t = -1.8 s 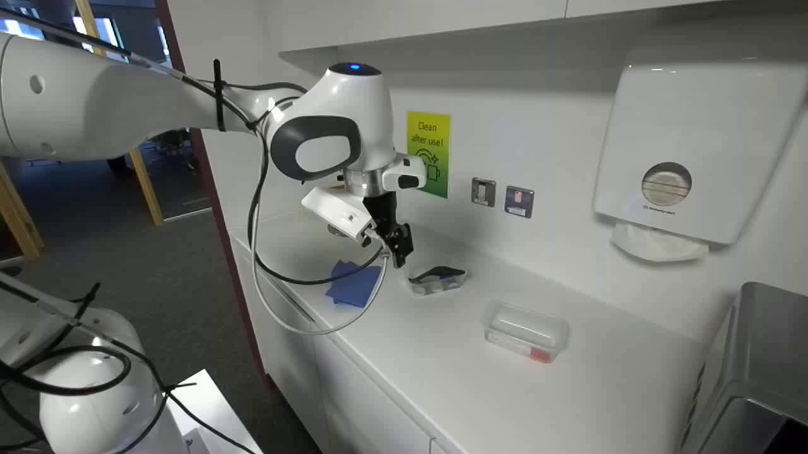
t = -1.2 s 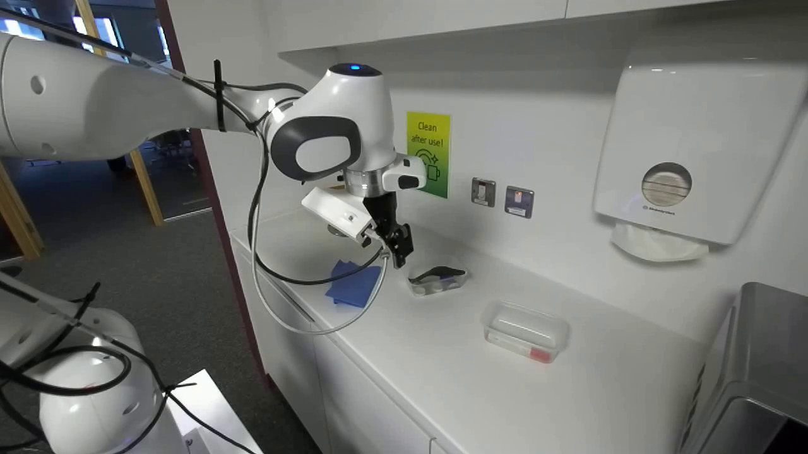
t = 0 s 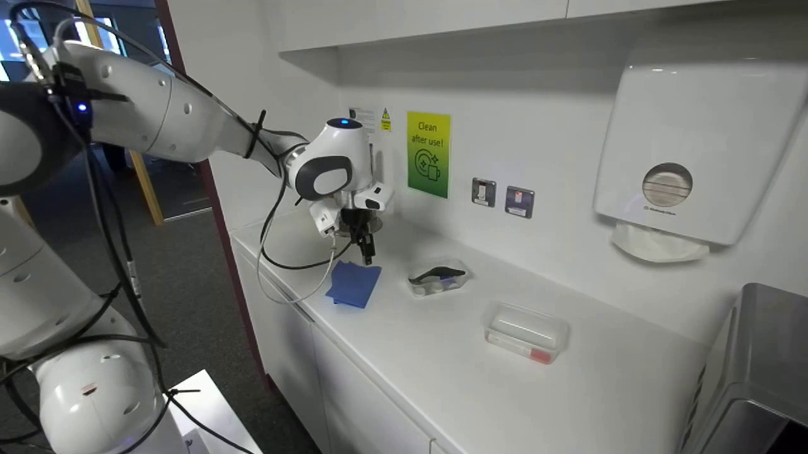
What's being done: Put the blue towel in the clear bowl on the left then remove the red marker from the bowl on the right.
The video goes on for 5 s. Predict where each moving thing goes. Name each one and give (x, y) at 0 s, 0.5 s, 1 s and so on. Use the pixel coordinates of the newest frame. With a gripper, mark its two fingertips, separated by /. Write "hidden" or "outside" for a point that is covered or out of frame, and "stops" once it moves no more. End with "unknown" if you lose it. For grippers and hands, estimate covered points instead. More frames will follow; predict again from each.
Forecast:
gripper: (369, 263)/(357, 243) (355, 275)/(355, 256) (355, 276)/(355, 256) (346, 283)/(357, 265) (333, 290)/(348, 272) (332, 300)/(341, 279) (334, 299)/(340, 279) (337, 303)/(343, 280) (339, 309)/(344, 285) (344, 298)/(345, 287) (348, 292)/(349, 289)

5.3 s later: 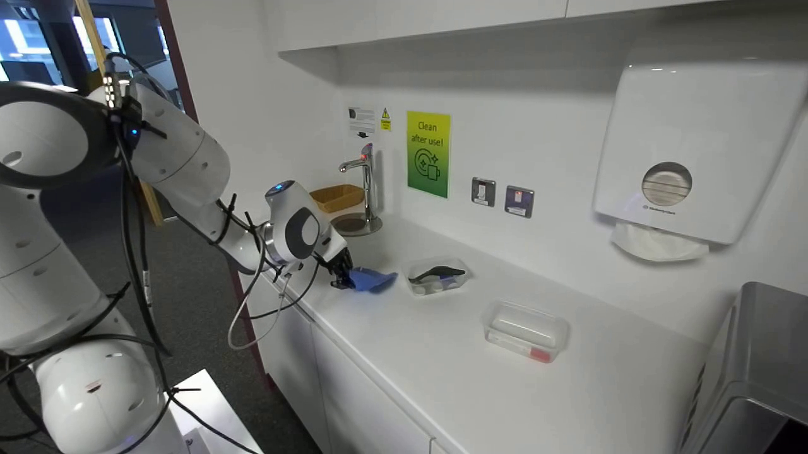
blue towel: (369, 279) (372, 264) (380, 254) (403, 252) (422, 240) (430, 232) (429, 238) (434, 240) (437, 239) (437, 246) (436, 248)
gripper: (355, 286)/(355, 283) (356, 266)/(357, 263) (362, 257)/(363, 254) (384, 255)/(385, 253) (407, 242)/(407, 241) (412, 224)/(413, 223) (413, 241)/(413, 240) (420, 245)/(419, 244) (423, 241)/(423, 240) (423, 250)/(423, 249) (421, 253)/(421, 251)

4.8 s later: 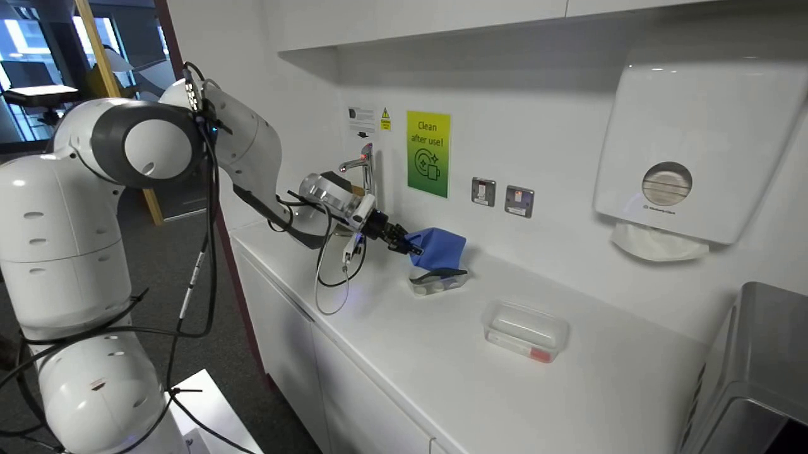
blue towel: (436, 248) (436, 247) (439, 242) (439, 243) (438, 250) (437, 256) (435, 262) (432, 266) stops
gripper: (422, 252)/(422, 251) (422, 251)/(422, 249) (425, 243)/(425, 241) (423, 243)/(423, 242) (422, 250)/(422, 248) (423, 263)/(423, 261) (422, 272)/(422, 270) (419, 278)/(420, 272) (408, 280)/(410, 265) (402, 264)/(404, 248) (368, 265)/(368, 250)

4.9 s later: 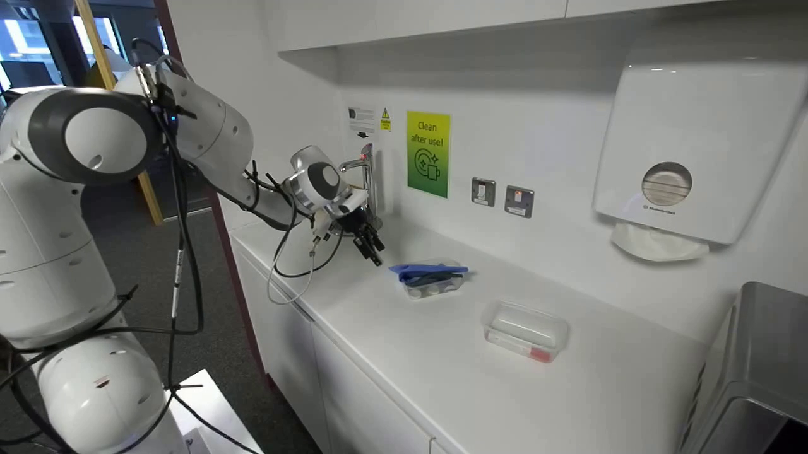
gripper: (382, 264)/(382, 249) (332, 264)/(327, 250) (304, 267)/(292, 255) (303, 267)/(291, 255) (319, 273)/(310, 257) (361, 297)/(359, 271) (395, 320)/(400, 286) (412, 321)/(418, 285) (412, 320)/(418, 285) (443, 306)/(460, 274) (499, 309)/(519, 279)

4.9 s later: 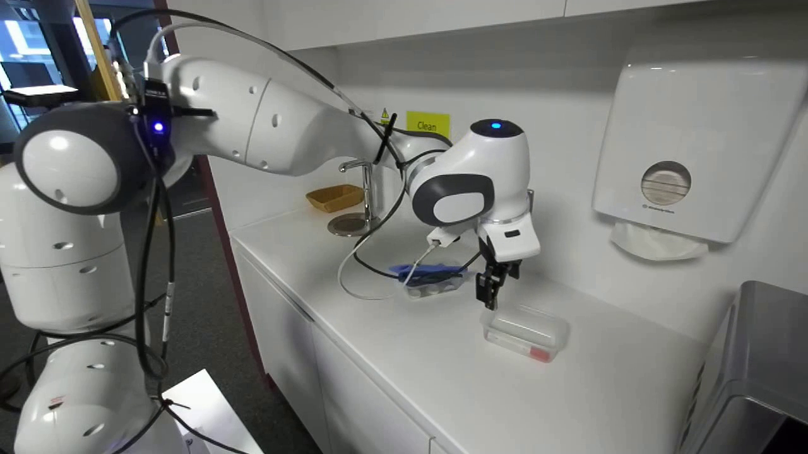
gripper: (493, 309)/(513, 279) (520, 307)/(537, 281) (521, 312)/(535, 290) (521, 324)/(532, 307) (522, 327)/(532, 312) (517, 329)/(526, 314) (512, 337)/(521, 324) (511, 347)/(520, 334) (512, 352)/(521, 339) (512, 352)/(521, 340) (523, 353)/(537, 340)

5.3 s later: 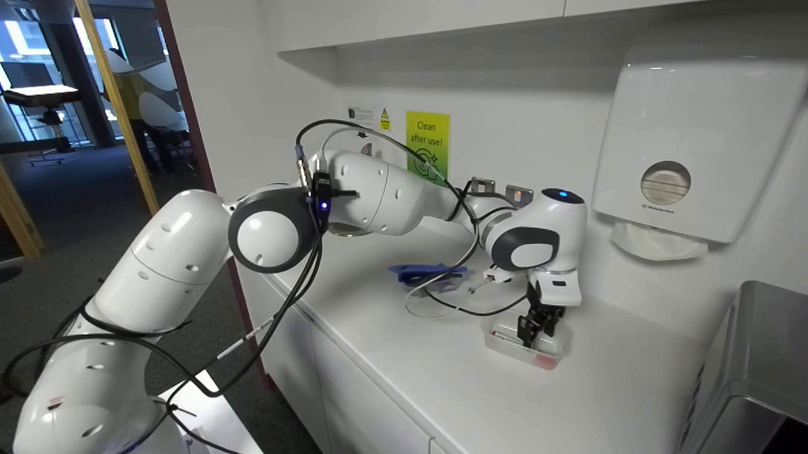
gripper: (529, 351)/(548, 336) (518, 351)/(537, 336) (497, 354)/(517, 337) (498, 355)/(516, 338) (504, 354)/(517, 335) (506, 355)/(517, 335) (507, 362)/(518, 340) (508, 363)/(518, 344) (512, 357)/(515, 350) (514, 350)/(517, 344) (518, 335)/(521, 329)

